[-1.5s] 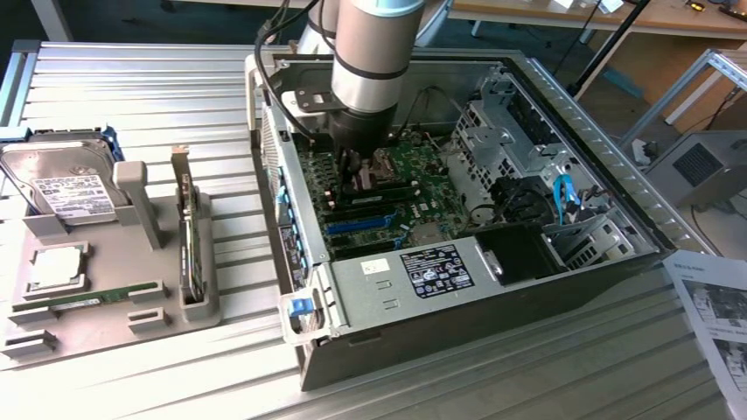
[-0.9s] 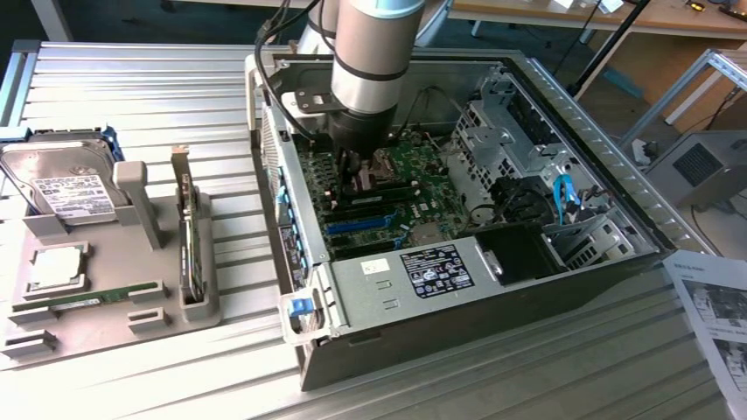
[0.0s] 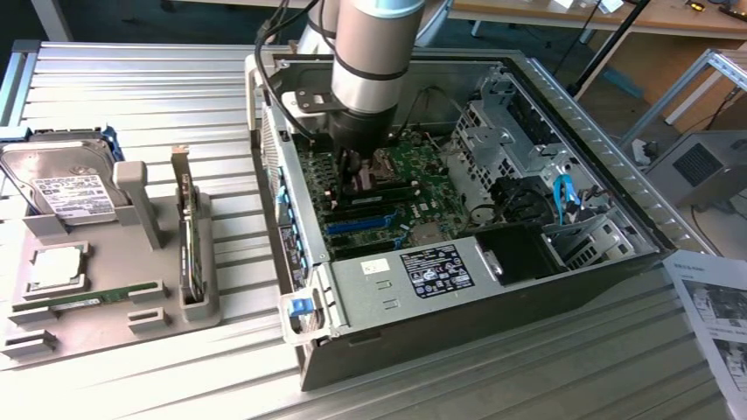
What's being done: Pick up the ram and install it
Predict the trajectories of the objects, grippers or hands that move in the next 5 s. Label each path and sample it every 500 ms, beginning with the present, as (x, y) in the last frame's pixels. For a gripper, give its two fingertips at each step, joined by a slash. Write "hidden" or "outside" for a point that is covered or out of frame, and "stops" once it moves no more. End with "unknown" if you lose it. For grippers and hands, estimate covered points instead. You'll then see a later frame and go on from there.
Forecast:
gripper: (346, 197)/(346, 198) (347, 194)/(347, 194) (348, 188)/(348, 189) (351, 180)/(351, 180) (352, 174)/(352, 175) (353, 170)/(353, 170) (354, 166)/(354, 166) (355, 163)/(355, 163) (356, 160)/(356, 160) (357, 156)/(357, 156) (358, 153)/(358, 153)

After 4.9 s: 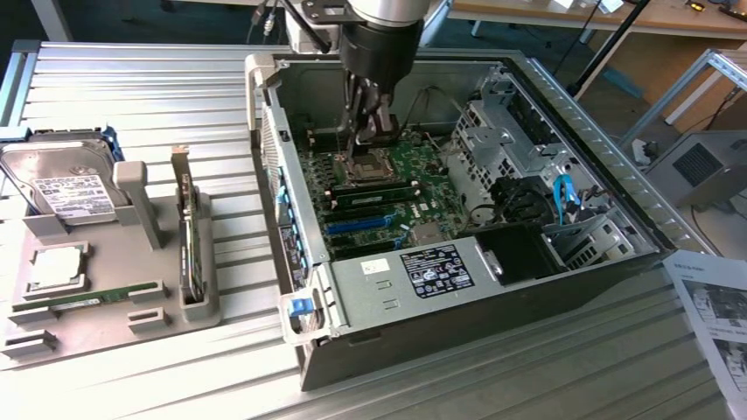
gripper: (358, 153)/(358, 154) (359, 151)/(359, 152) (359, 151)/(359, 152) (365, 151)/(365, 151) (374, 150)/(374, 150) (383, 149)/(383, 149) (393, 148)/(393, 148) (400, 147)/(400, 147) stops

